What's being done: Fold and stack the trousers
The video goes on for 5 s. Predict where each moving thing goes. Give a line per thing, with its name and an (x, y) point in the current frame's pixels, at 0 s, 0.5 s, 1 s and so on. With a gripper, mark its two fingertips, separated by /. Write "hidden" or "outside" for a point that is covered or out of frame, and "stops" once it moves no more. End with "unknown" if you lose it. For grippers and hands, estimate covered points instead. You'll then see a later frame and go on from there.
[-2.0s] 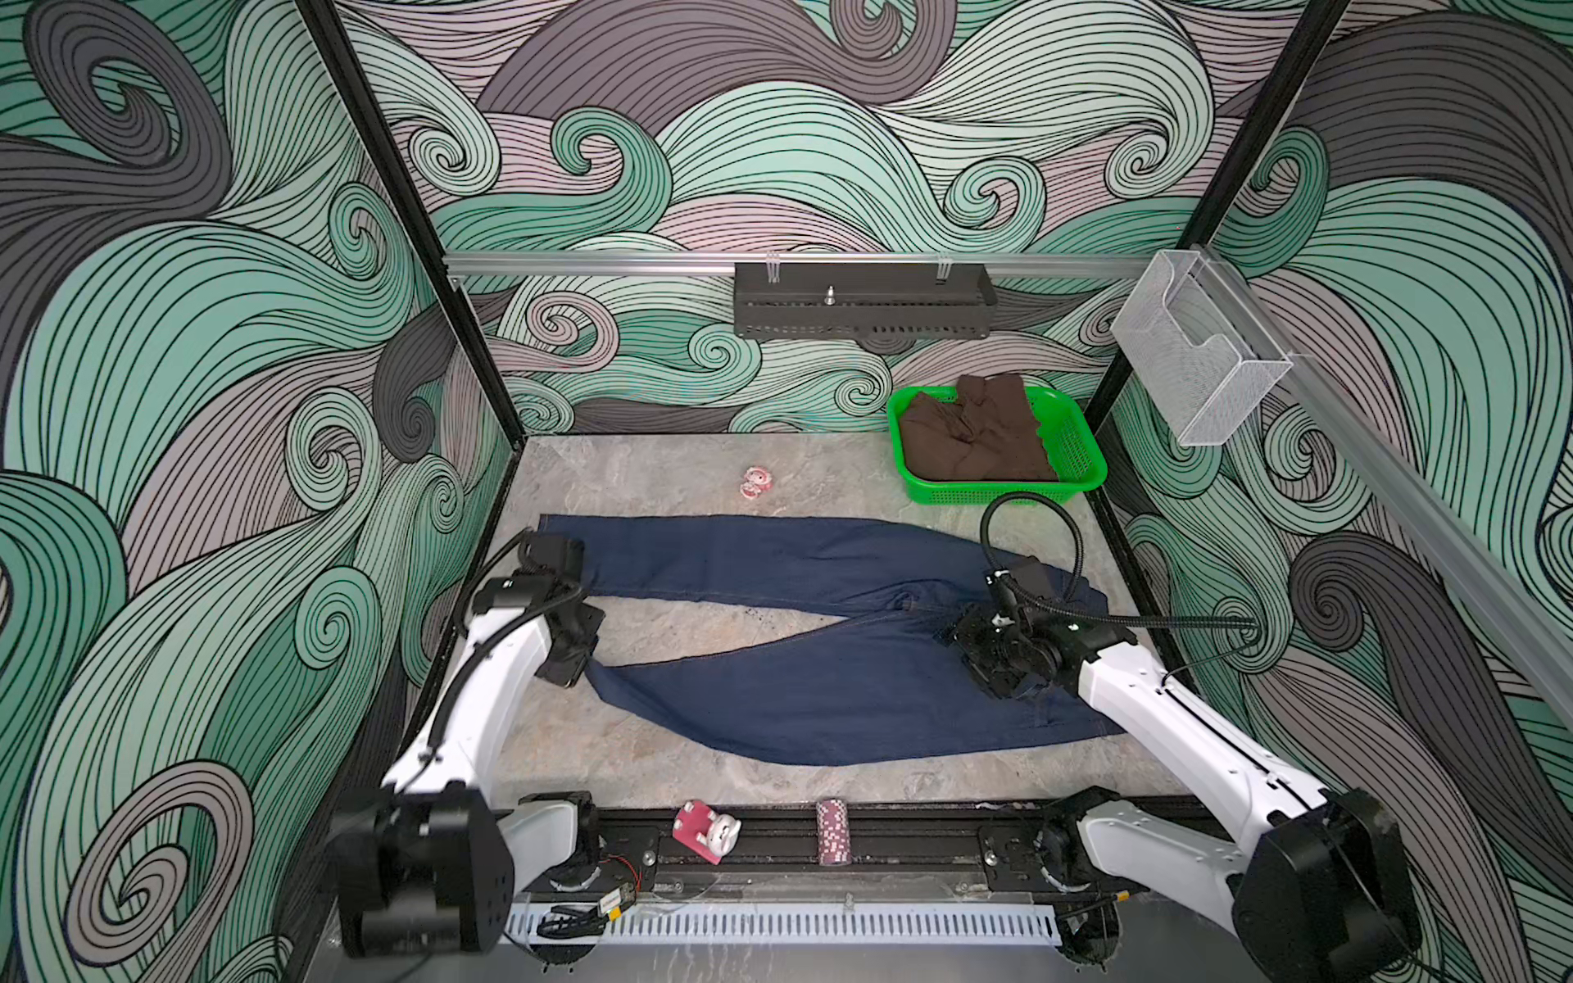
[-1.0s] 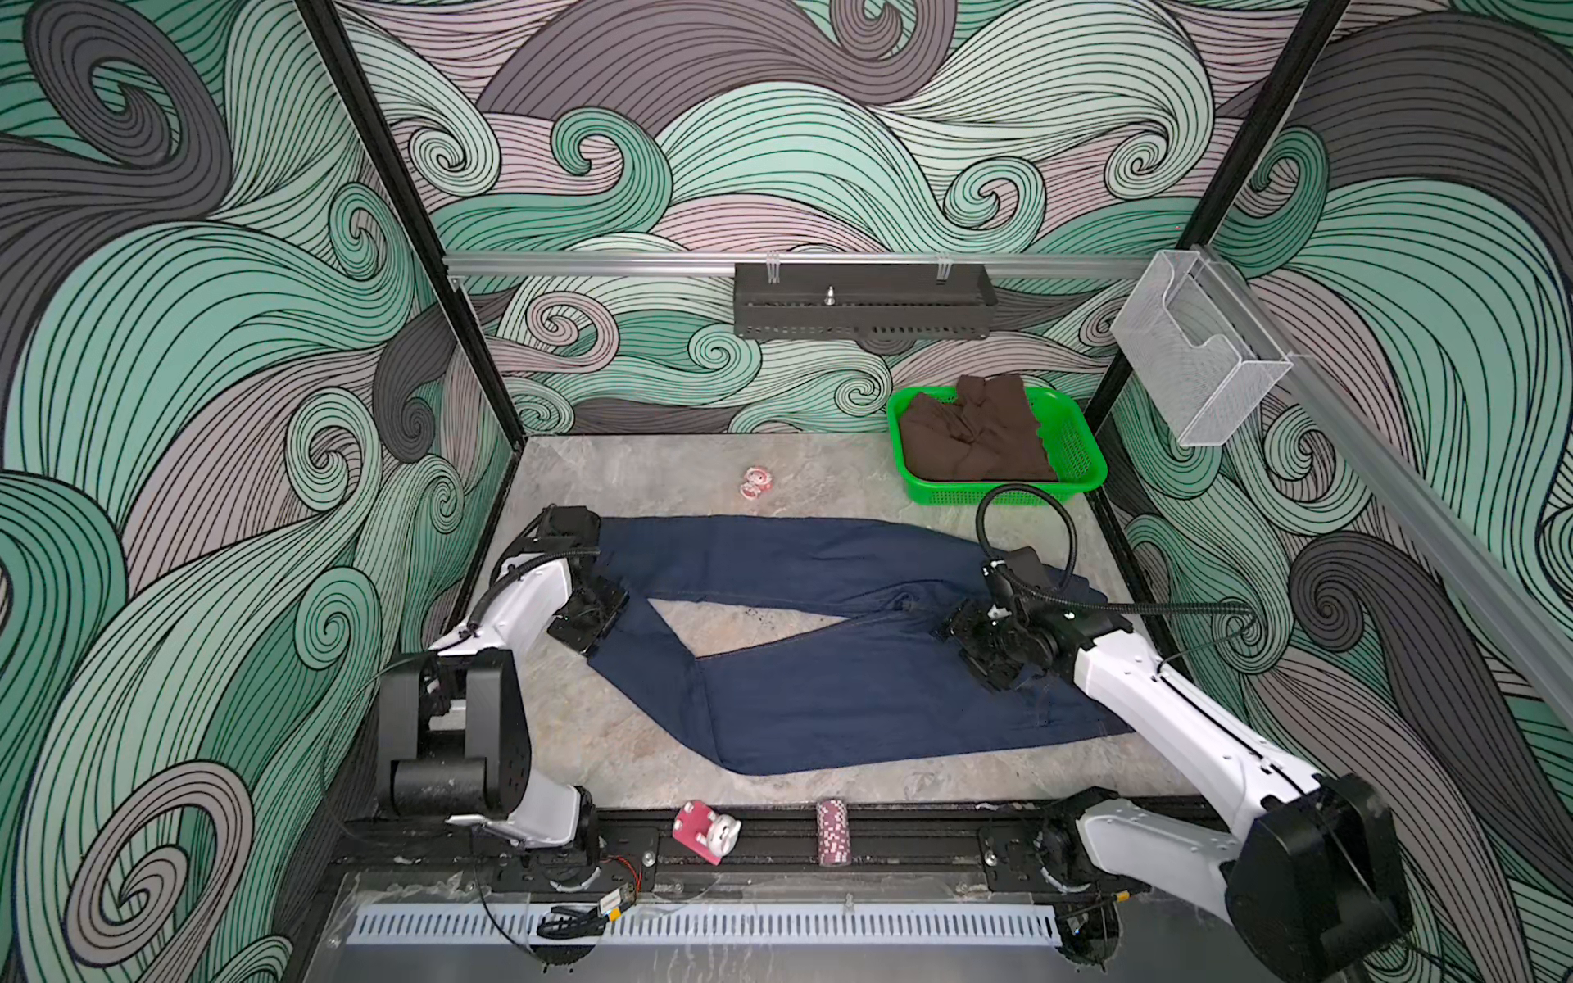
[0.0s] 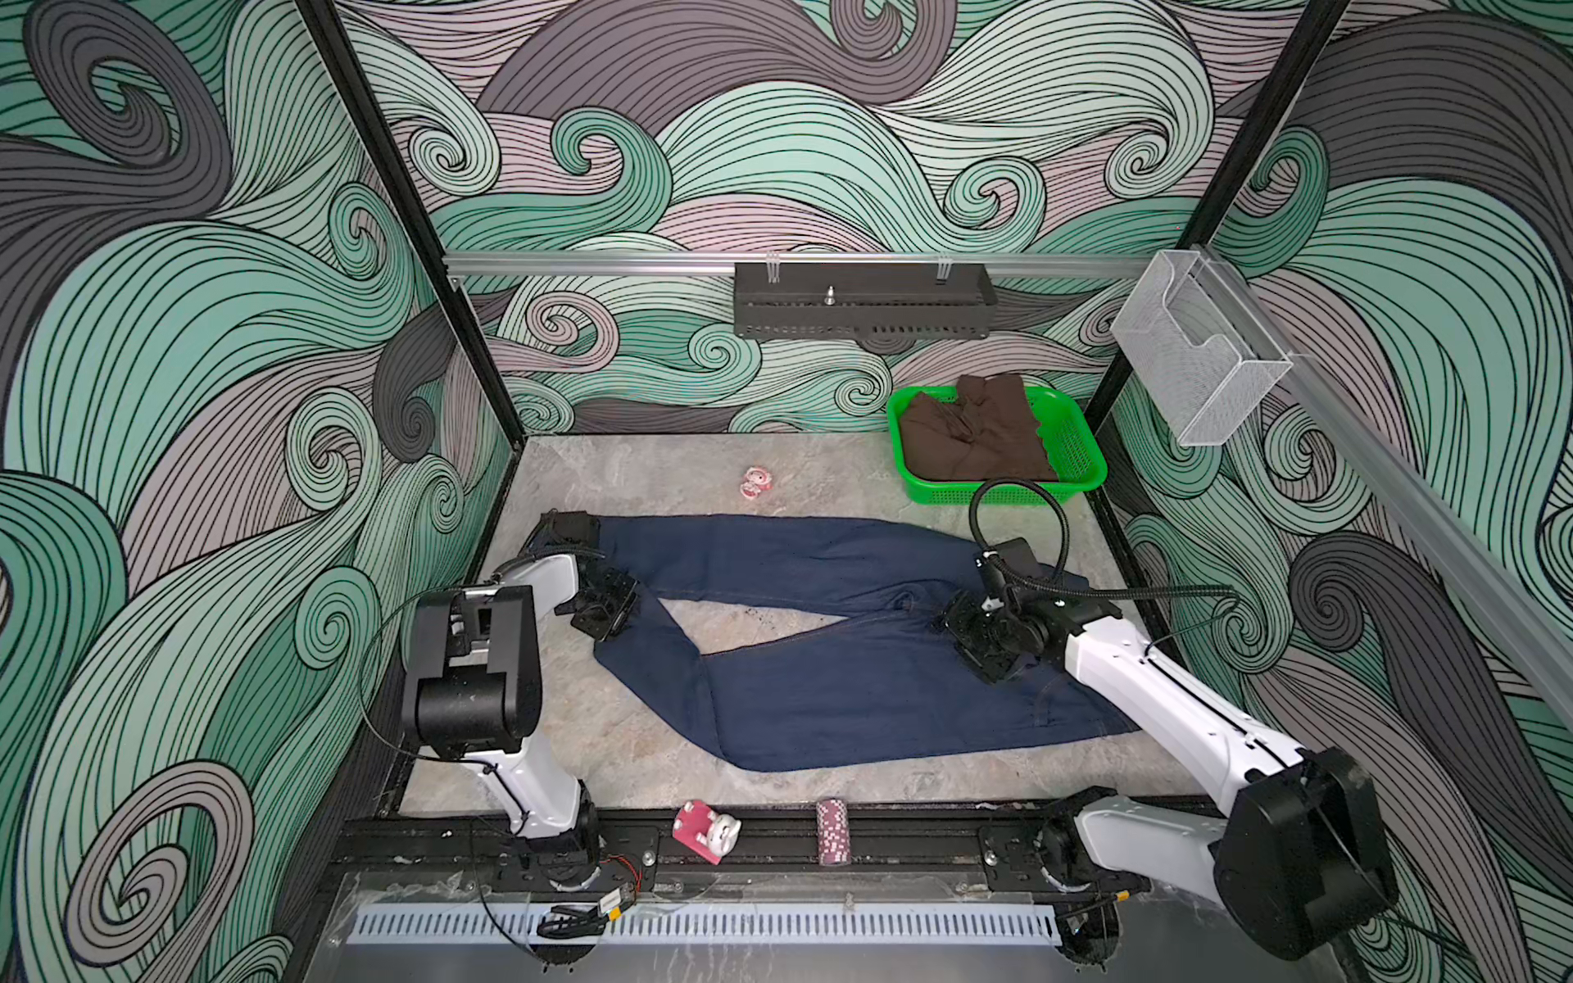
dark blue jeans: (848, 641) (848, 639) (850, 639) (845, 644) (840, 649) (836, 654) (833, 656) stops
left gripper: (624, 612)/(610, 629) (622, 595)/(607, 609) (546, 617)/(538, 629) (552, 636)/(540, 657) (558, 655)/(542, 685) (571, 676)/(552, 716) (587, 685)/(569, 734) (564, 635)/(548, 684) (560, 563)/(543, 613) (585, 538)/(560, 590) (579, 539)/(554, 591)
right gripper: (946, 617)/(961, 641) (946, 617)/(961, 641) (946, 612)/(961, 636) (970, 615)/(986, 650) (994, 617)/(1012, 663) (1015, 622)/(1034, 676) (1025, 656)/(1043, 711) (1042, 644)/(1058, 697) (1047, 562)/(1064, 614) (1022, 548)/(1037, 600) (1006, 570)/(1018, 613)

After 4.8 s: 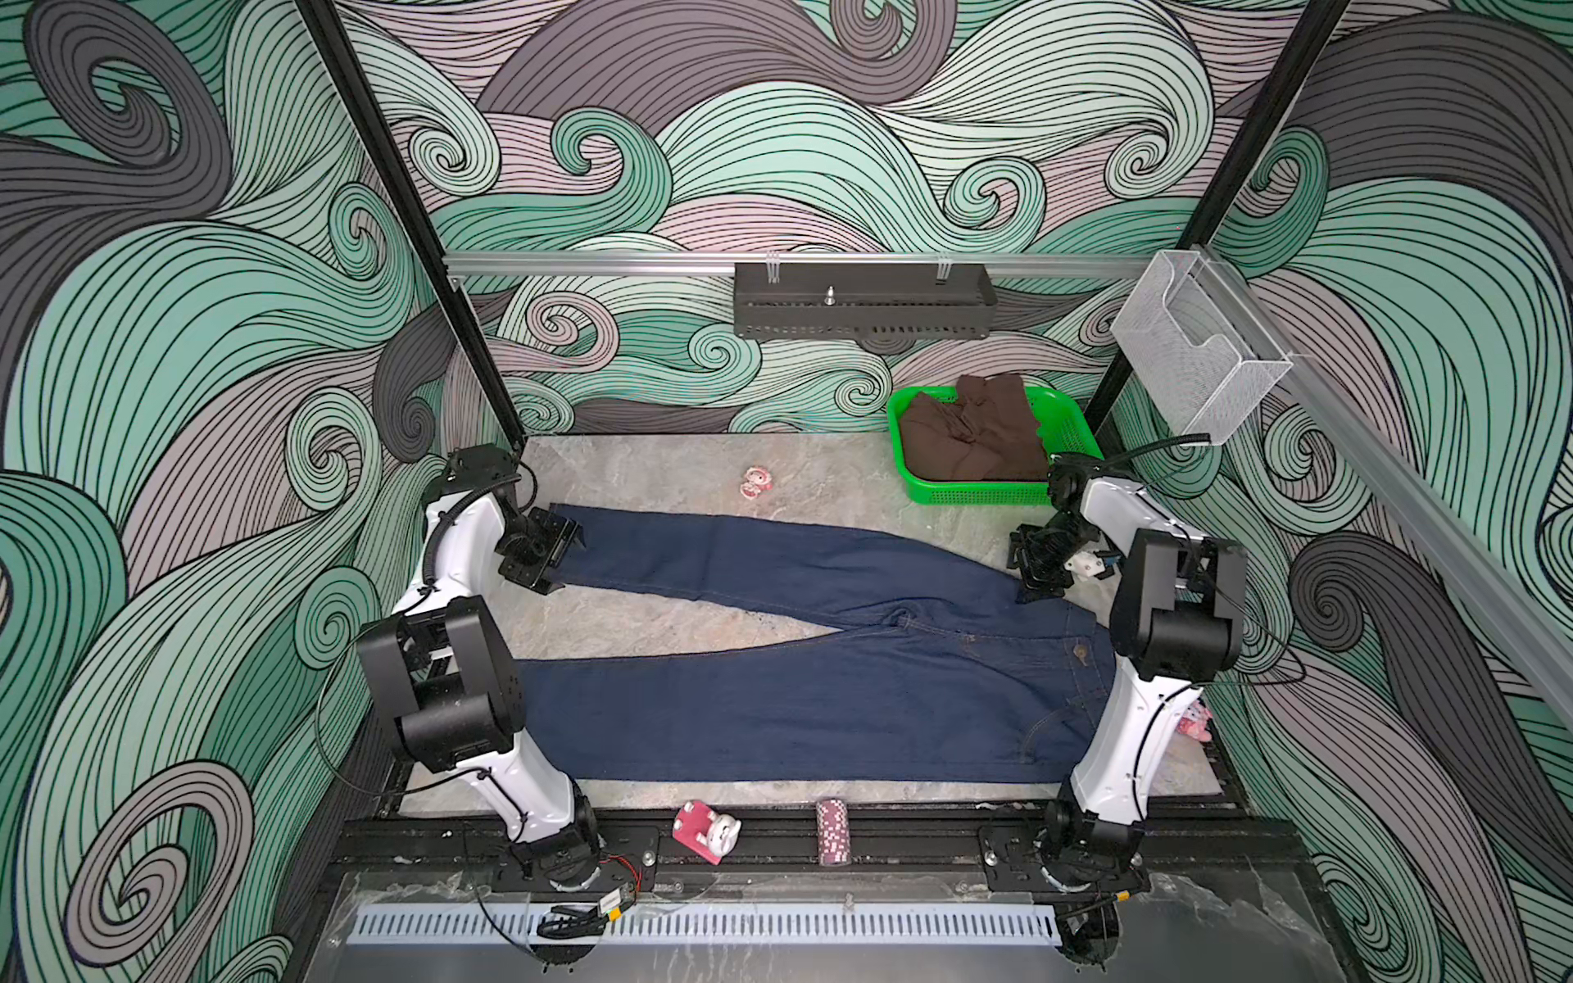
dark blue jeans: (828, 659) (811, 660) (796, 663) stops
right gripper: (1010, 548)/(1022, 597) (1001, 604)/(1012, 637) (995, 649)/(1005, 673) (1006, 652)/(1018, 694) (1013, 645)/(1027, 697) (1021, 637)/(1034, 689) (1034, 617)/(1046, 668) (1041, 625)/(1055, 678) (1044, 638)/(1057, 691) (1061, 600)/(1070, 650) (1053, 620)/(1065, 676)

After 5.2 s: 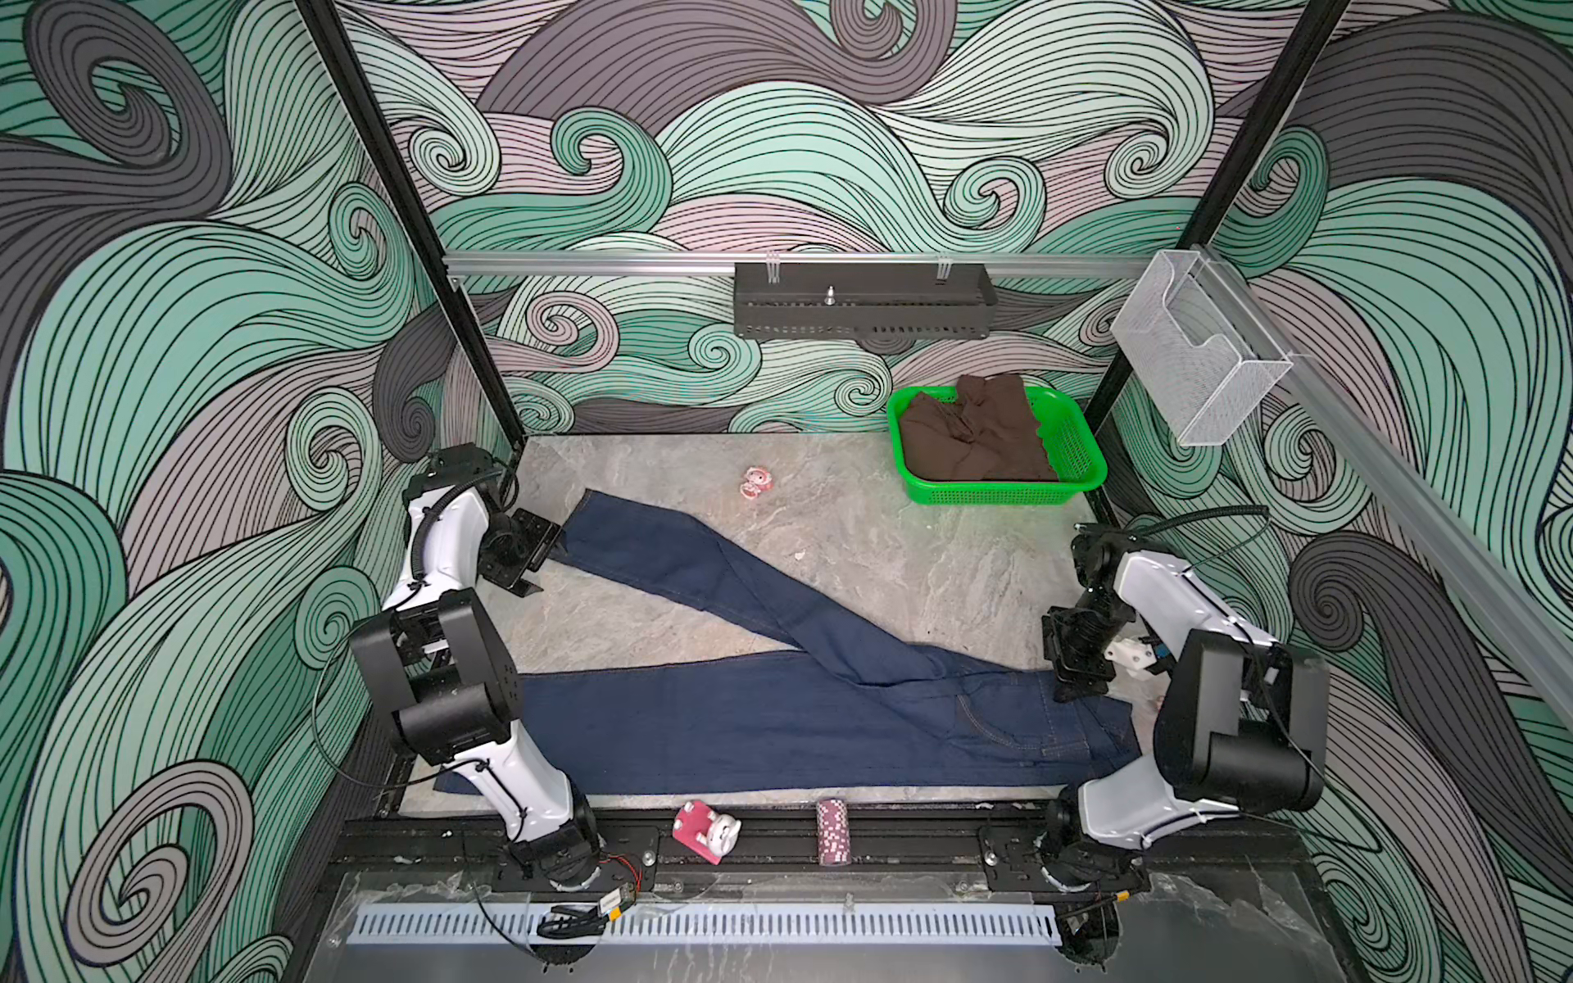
dark blue jeans: (791, 673) (797, 673) (808, 671) (821, 659) stops
left gripper: (563, 538)/(538, 590) (563, 537)/(538, 589) (563, 536)/(538, 588) (560, 535)/(535, 589) (554, 528)/(528, 582) (564, 526)/(537, 580) (582, 574)/(555, 621) (578, 624)/(551, 673) (558, 639)/(533, 688) (555, 661)/(532, 708) (548, 671)/(526, 719)
right gripper: (1045, 639)/(1059, 698) (1048, 629)/(1060, 673) (1065, 600)/(1071, 621) (1078, 556)/(1083, 568) (1088, 521)/(1093, 533) (1086, 526)/(1091, 541) (1070, 588)/(1074, 634) (1052, 678)/(1054, 727) stops

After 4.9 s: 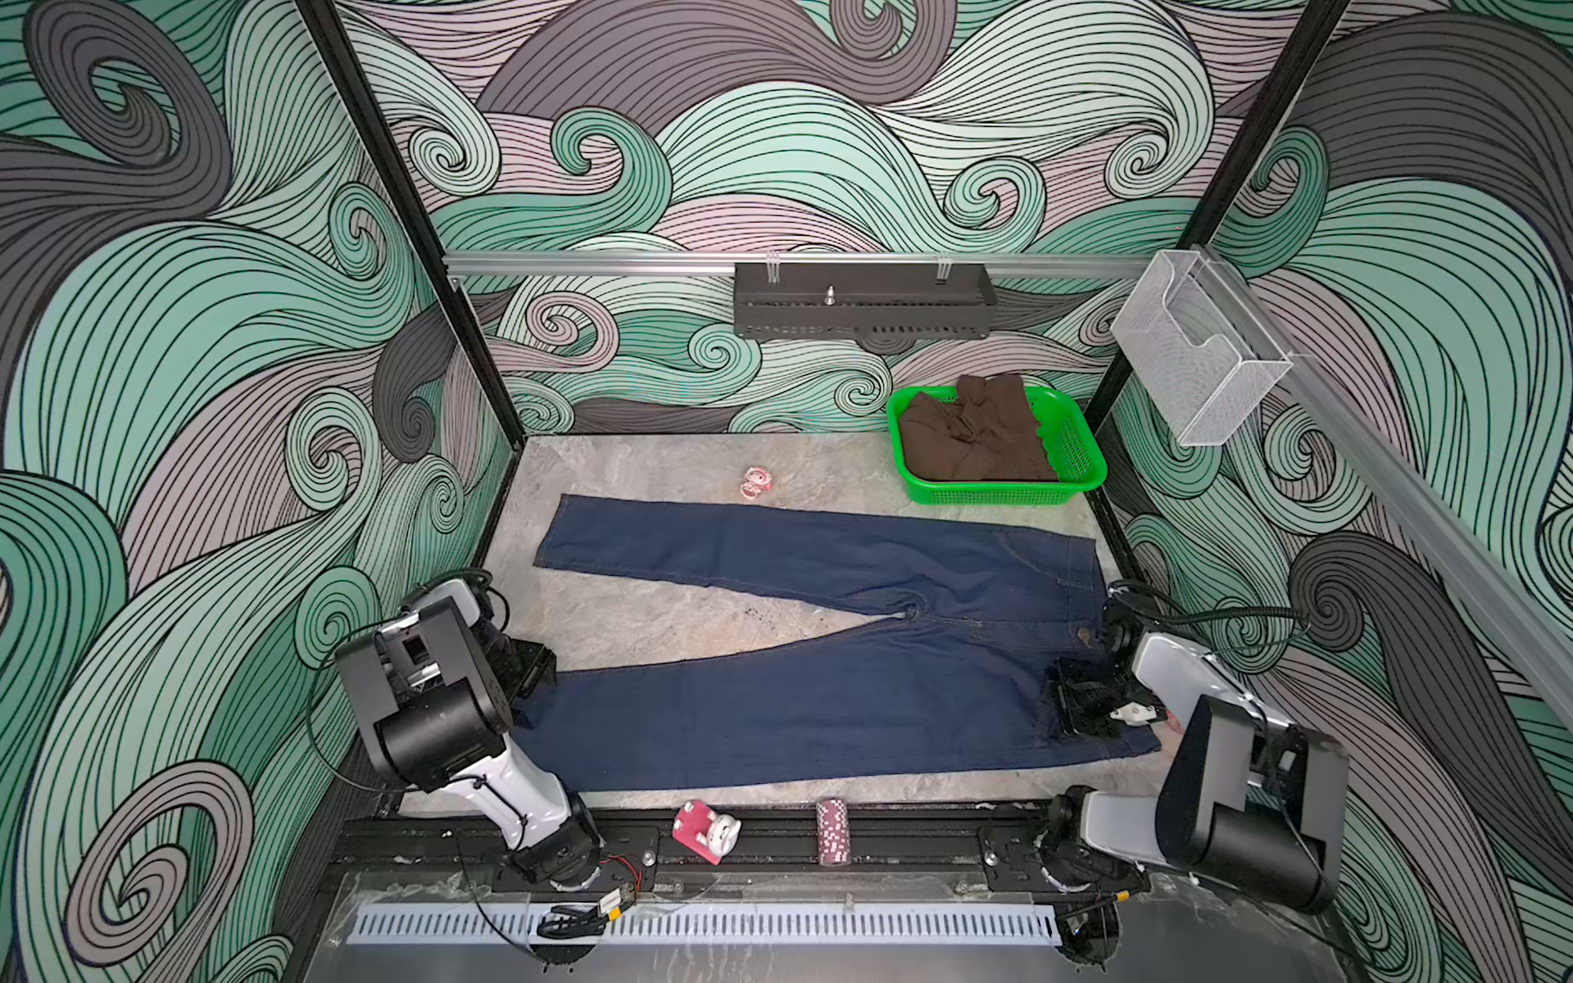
left gripper: (551, 671)/(528, 720) (528, 668)/(509, 713) (528, 646)/(504, 693) (555, 560)/(528, 605) (558, 533)/(536, 582) (570, 491)/(543, 541) (577, 477)/(554, 520) (579, 464)/(558, 505) stops
right gripper: (1052, 678)/(1062, 732) (1037, 708)/(1047, 762) (1067, 634)/(1084, 695) (1079, 607)/(1096, 673) (1081, 575)/(1096, 634) (1069, 548)/(1081, 600) (1073, 525)/(1081, 573) (1077, 518)/(1083, 564) (1081, 528)/(1085, 573) (1083, 536)/(1085, 575) (1081, 519)/(1084, 562)

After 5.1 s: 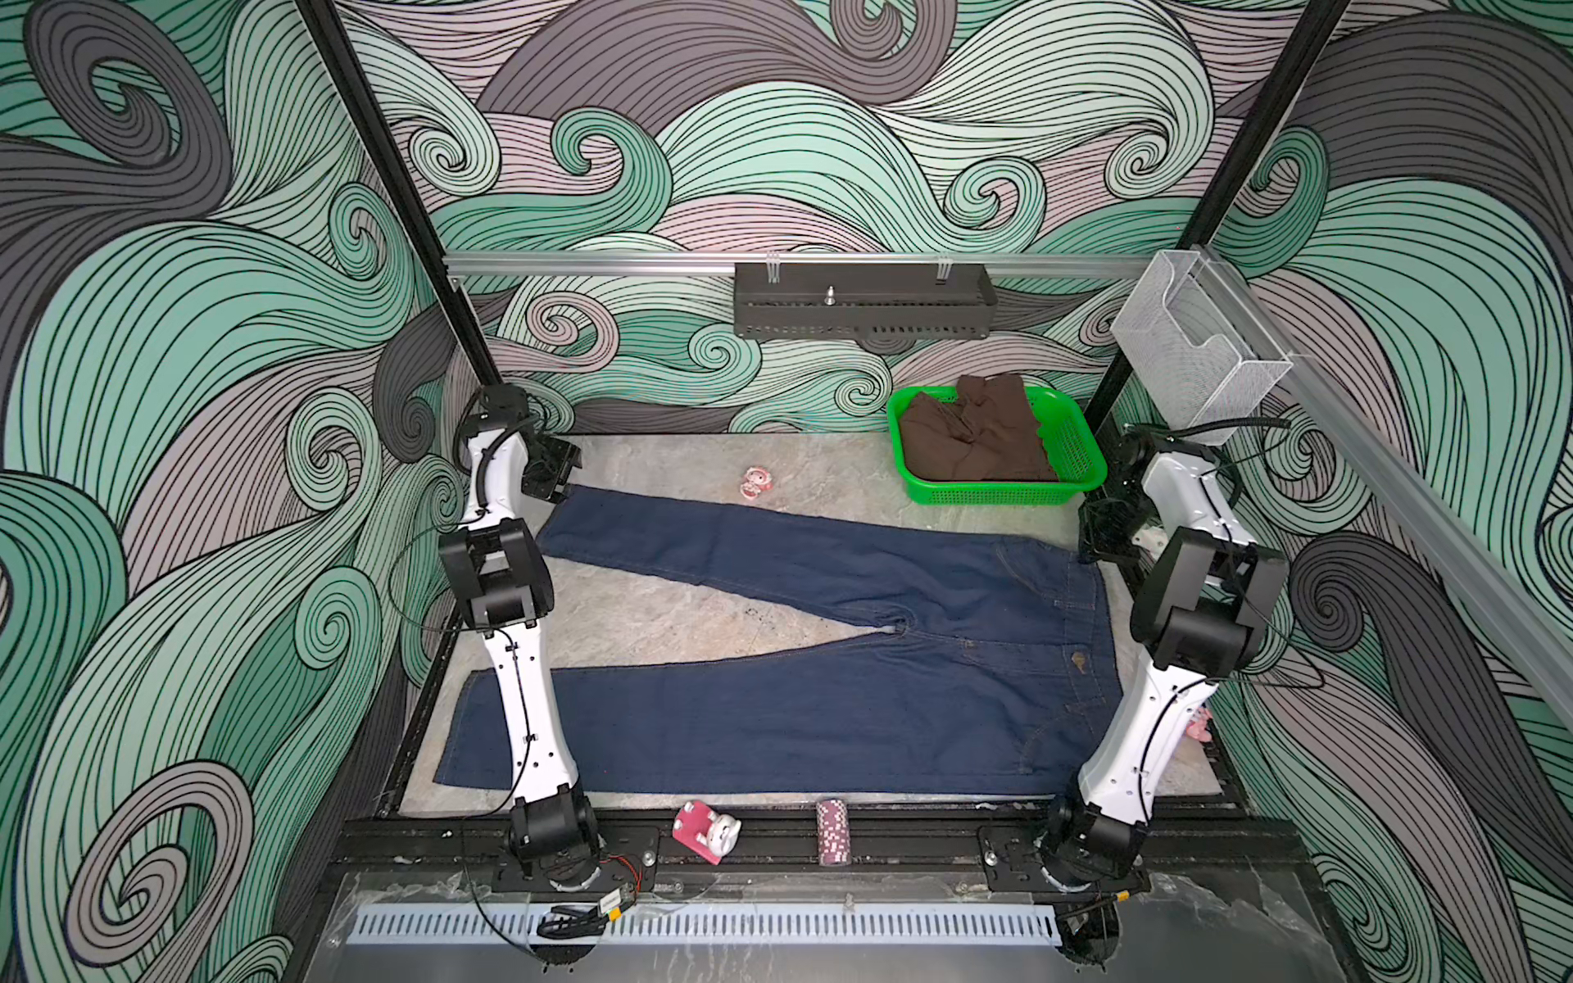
dark blue jeans: (821, 656) (817, 656) (811, 665) (809, 668) (809, 668) (809, 669) (809, 670) (809, 666) (811, 644) (814, 605) (816, 603)
left gripper: (580, 462)/(560, 504) (590, 489)/(574, 519) (571, 520)/(556, 549) (545, 492)/(534, 525) (538, 508)/(528, 543) (538, 523)/(529, 555) (535, 537)/(530, 551) (531, 526)/(526, 538) (509, 482)/(506, 491) (514, 462)/(511, 472) (514, 458)/(511, 468)
right gripper: (1081, 516)/(1084, 560) (1062, 545)/(1064, 595) (1075, 569)/(1076, 617) (1083, 571)/(1083, 618) (1084, 574)/(1084, 621) (1078, 586)/(1079, 630) (1075, 609)/(1078, 631) (1084, 587)/(1086, 605) (1106, 523)/(1108, 538) (1089, 457)/(1091, 469) (1079, 457)/(1082, 469)

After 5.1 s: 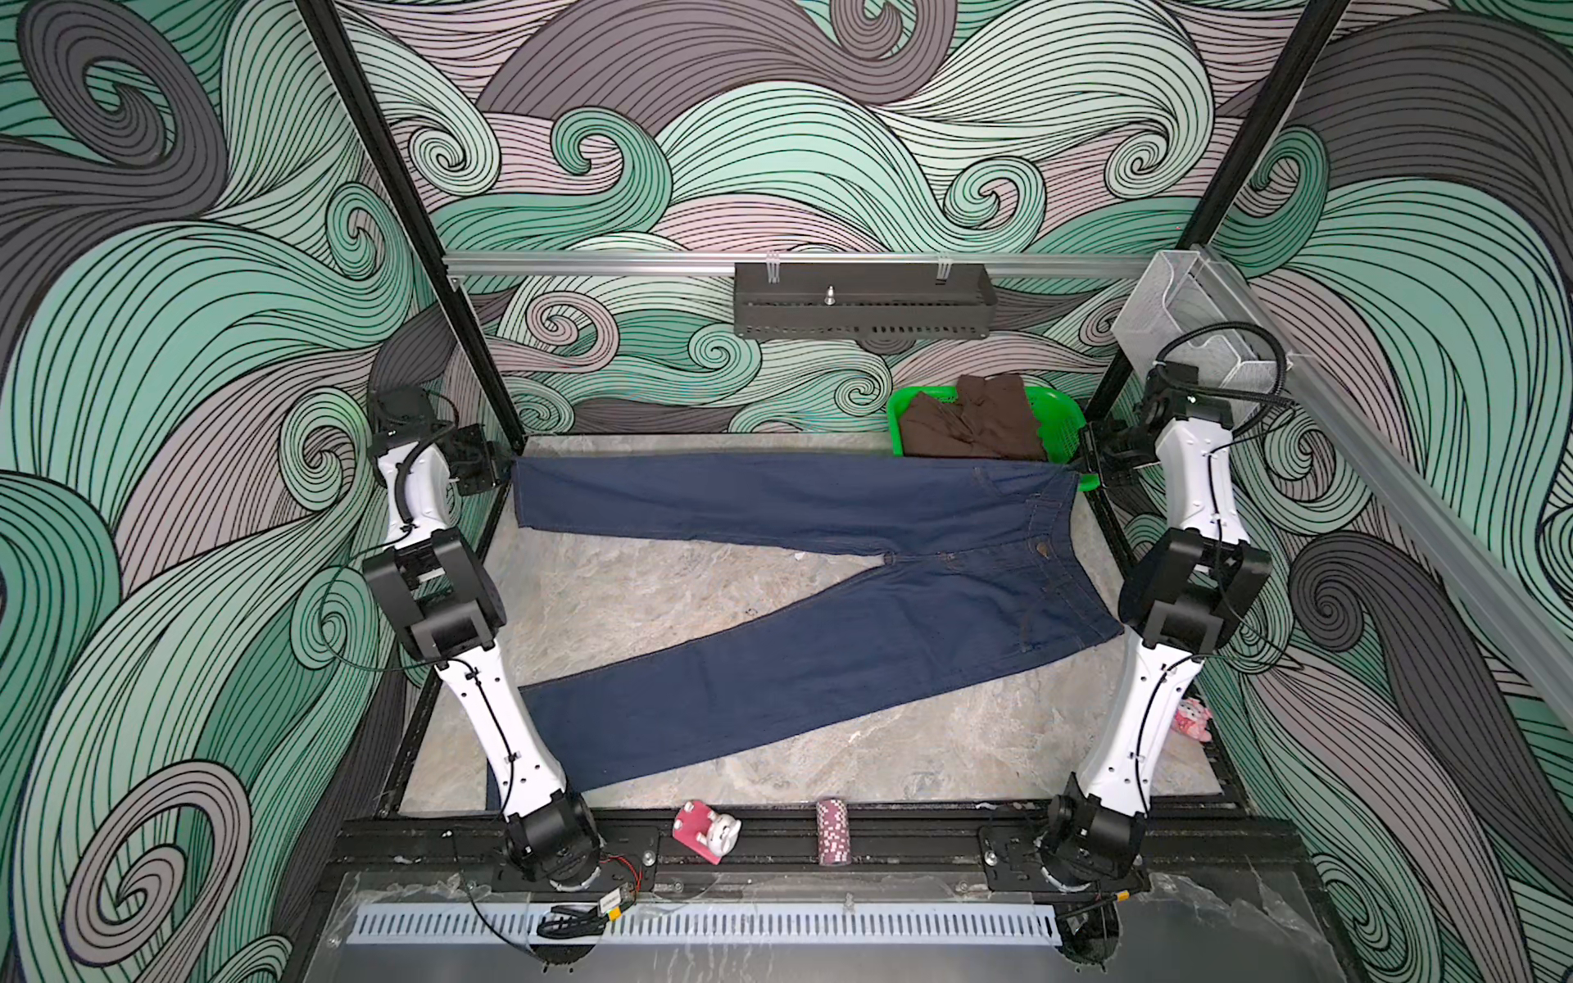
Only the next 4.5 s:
dark blue jeans: (816, 602) (816, 614) (821, 636) (828, 629) (833, 644) (845, 654) (847, 657) (854, 659) stops
left gripper: (514, 457)/(511, 467) (492, 499)/(489, 509) (492, 526)/(489, 536) (501, 504)/(499, 514) (489, 548)/(489, 558) (504, 622)/(504, 632) (496, 629)/(496, 639) (507, 655)/(507, 665) (515, 677)/(515, 687) (510, 681)/(510, 694)
right gripper: (1077, 457)/(1079, 469) (1079, 477)/(1081, 487) (1138, 541)/(1140, 550) (1136, 543)/(1138, 553) (1150, 555)/(1153, 565) (1157, 571)/(1160, 580) (1165, 577)/(1167, 587) (1164, 599)/(1166, 609) (1162, 621)/(1164, 631) (1158, 635)/(1160, 649)

